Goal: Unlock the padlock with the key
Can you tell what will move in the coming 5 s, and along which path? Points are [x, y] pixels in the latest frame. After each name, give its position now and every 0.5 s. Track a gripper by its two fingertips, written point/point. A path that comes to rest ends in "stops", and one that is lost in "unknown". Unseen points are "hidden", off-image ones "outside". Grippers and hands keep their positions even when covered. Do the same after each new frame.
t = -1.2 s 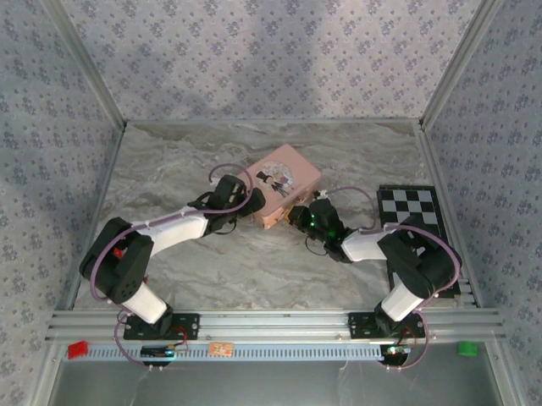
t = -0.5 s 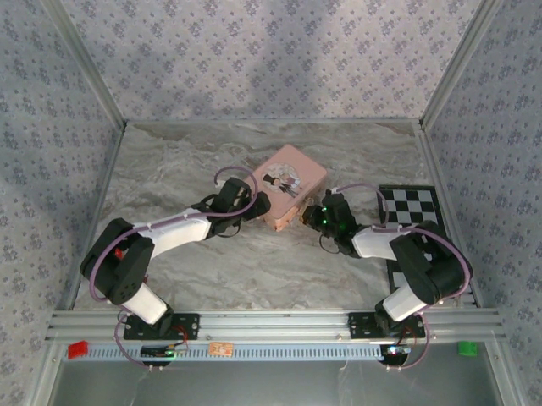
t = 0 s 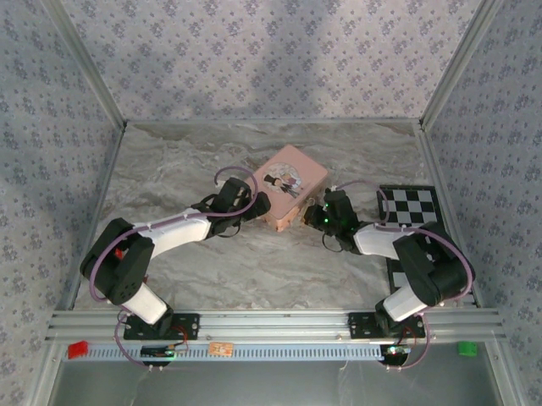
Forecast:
pink tin box: [285, 187] [288, 187] [292, 188] [294, 188] stops
brass padlock with key: [307, 213] [310, 213] [314, 212] [318, 207] [322, 204] [329, 203] [338, 204] [333, 232] [329, 261] [320, 266] [320, 266]
robot's left gripper: [238, 213]/[263, 202] [239, 213]/[264, 203] [243, 214]/[267, 204] [246, 214]/[271, 204] [246, 214]/[271, 204] [247, 214]/[272, 204] [247, 214]/[271, 203] [231, 205]/[255, 197] [190, 225]/[217, 220] [180, 230]/[207, 225] [180, 231]/[206, 225]
robot's right gripper: [308, 212]/[309, 213] [310, 215]/[310, 215] [315, 213]/[315, 213] [319, 202]/[319, 202] [324, 203]/[324, 203] [331, 200]/[331, 200] [340, 197]/[340, 197] [334, 228]/[334, 228] [330, 256]/[330, 256] [318, 262]/[318, 262] [317, 263]/[322, 264]

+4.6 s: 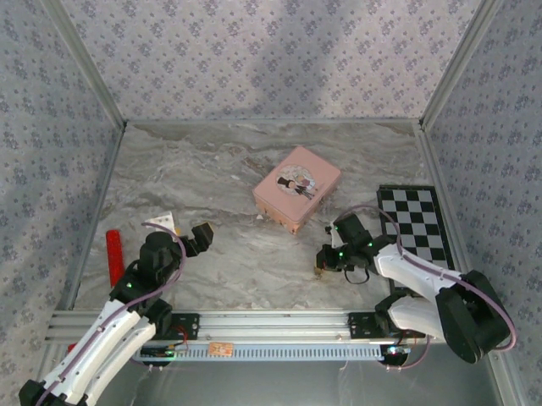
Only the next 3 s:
robot's left gripper: [180, 230]/[206, 224] [180, 231]/[206, 225] [172, 228]/[200, 221] [162, 201]/[194, 193] [154, 189]/[187, 188] [151, 200]/[181, 200] [153, 198]/[182, 196]
robot's right gripper: [317, 263]/[318, 263] [317, 262]/[323, 263] [326, 236]/[342, 236] [340, 194]/[373, 194] [369, 197]/[402, 201] [371, 194]/[402, 199] [357, 193]/[387, 192]

